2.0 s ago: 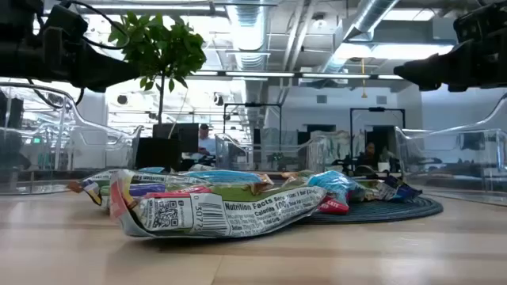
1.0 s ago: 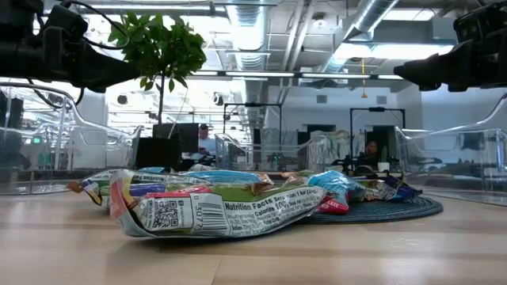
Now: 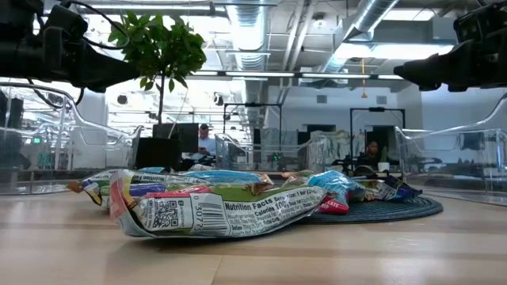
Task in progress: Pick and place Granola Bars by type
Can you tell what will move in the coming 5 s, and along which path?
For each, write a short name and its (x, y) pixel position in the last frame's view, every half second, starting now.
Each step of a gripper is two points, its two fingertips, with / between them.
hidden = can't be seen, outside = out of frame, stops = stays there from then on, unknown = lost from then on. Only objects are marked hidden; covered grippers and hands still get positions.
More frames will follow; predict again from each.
robot's left gripper: (140, 75)/(137, 71) (141, 68)/(137, 64) (140, 72)/(137, 66) (139, 72)/(135, 63) (138, 40)/(130, 30) (136, 32)/(128, 25) (137, 30)/(132, 27) (138, 35)/(133, 32) (139, 39)/(134, 38) (140, 47)/(136, 46) (141, 50)/(136, 49)
robot's right gripper: (402, 70)/(393, 73) (402, 70)/(393, 73) (402, 61)/(393, 71) (395, 51)/(389, 61) outside/(387, 10) (308, 58)/(307, 65) (292, 131)/(301, 132) (293, 141)/(304, 144) (292, 161)/(304, 163) (294, 164)/(306, 165) (296, 165)/(307, 166)

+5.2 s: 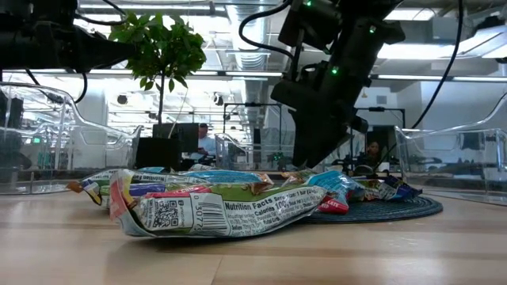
orange granola bar: (311, 181) (311, 181) (310, 182) (309, 182) (308, 181) (306, 180) (306, 180) (304, 180) (299, 177) (301, 166) (335, 119)
robot's right gripper: (296, 165)/(308, 166) (299, 165)/(310, 166) (297, 165)/(311, 166) (300, 194)/(314, 193) (295, 184)/(302, 184) (284, 154)/(285, 154) (284, 164)/(297, 164) (298, 187)/(309, 184) (302, 186)/(305, 186) (287, 168)/(288, 167) (312, 119)/(314, 118)

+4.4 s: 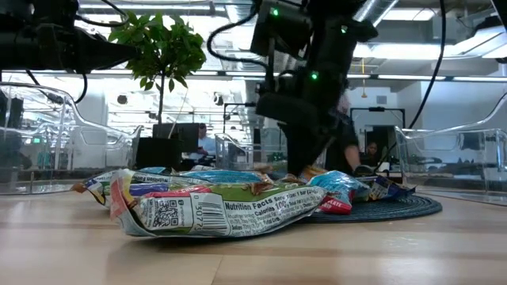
orange granola bar: (295, 176) (328, 128) (377, 95) (435, 88) (451, 81) (459, 86) (472, 134) (463, 178) stops
robot's left gripper: (141, 52)/(137, 51) (141, 52)/(137, 51) (141, 52)/(137, 51) (141, 52)/(137, 51) (141, 50)/(137, 49) (141, 50)/(137, 49) (141, 50)/(137, 49) (141, 49)/(137, 48) (131, 23)/(121, 18) (130, 20)/(113, 10) (183, 49)/(170, 43)
robot's right gripper: (293, 176)/(294, 176) (300, 127)/(301, 127) (379, 95)/(380, 95) (445, 99)/(447, 99) (431, 73)/(433, 73) (460, 97)/(462, 96) (490, 120)/(495, 118) (461, 111)/(477, 106) (397, 24)/(402, 28) outside outside

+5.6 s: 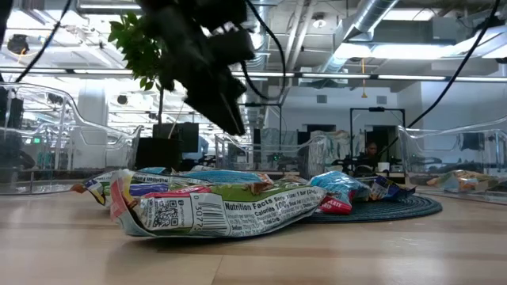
blue and red granola bar: hidden hidden hidden hidden hidden hidden hidden (233, 179) (231, 178) (228, 166) (215, 124)
chocolate chip bar with nutrition label: (215, 207) (215, 207) (215, 207) (215, 207) (215, 207) (212, 208) (209, 208) (203, 209) stops
robot's left gripper: (245, 137)/(239, 137) (246, 164)/(243, 165) (239, 171)/(236, 171) (236, 179)/(232, 179) (238, 187)/(234, 188) (234, 186)/(232, 187) (233, 186)/(232, 187) (235, 177)/(234, 177) (234, 176)/(232, 176) (232, 173)/(232, 173) (236, 114)/(236, 114)

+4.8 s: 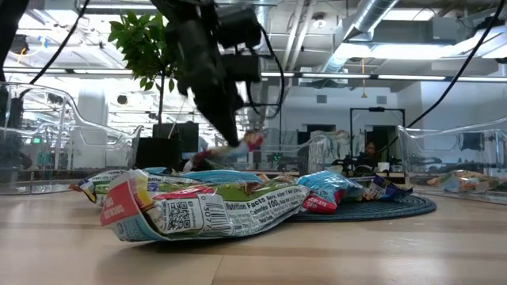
blue and red granola bar: (227, 150) (199, 85) (123, 92) (86, 121) (92, 156) (87, 170) (86, 175) stops
robot's left gripper: (236, 143)/(236, 143) (203, 83)/(203, 83) (124, 94)/(124, 94) (90, 115)/(89, 115) (85, 117)/(79, 119) (138, 97)/(132, 95) (171, 69)/(158, 60) (160, 88)/(137, 79) (161, 149)/(137, 144) (177, 170)/(154, 166) (182, 184)/(157, 184)
robot's right gripper: outside outside outside outside outside (372, 3)/(377, 1) (368, 22)/(373, 19) stops

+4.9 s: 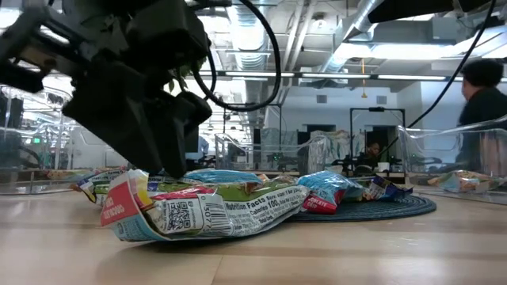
green and purple granola bar: (165, 193) (163, 194) (161, 194) (161, 192) (167, 186) (177, 167) (193, 118) (212, 55) (231, 18) (260, 70) (262, 117)
robot's left gripper: (182, 178)/(159, 176) (178, 193)/(149, 194) (167, 197)/(138, 198) (163, 196)/(151, 196) (167, 187)/(161, 188) (174, 171)/(171, 171) (194, 128)/(191, 128) (215, 36)/(214, 36) (231, 27)/(230, 27) (262, 75)/(262, 75) (267, 122)/(268, 123)
robot's right gripper: (370, 20)/(375, 18) (370, 20)/(375, 18) (370, 20)/(375, 18) (370, 20)/(375, 18) (371, 21)/(375, 18) (371, 22)/(375, 20) (371, 23)/(375, 20) (371, 23)/(375, 20) (369, 25)/(373, 22) (363, 30)/(368, 27) (364, 30)/(369, 27)

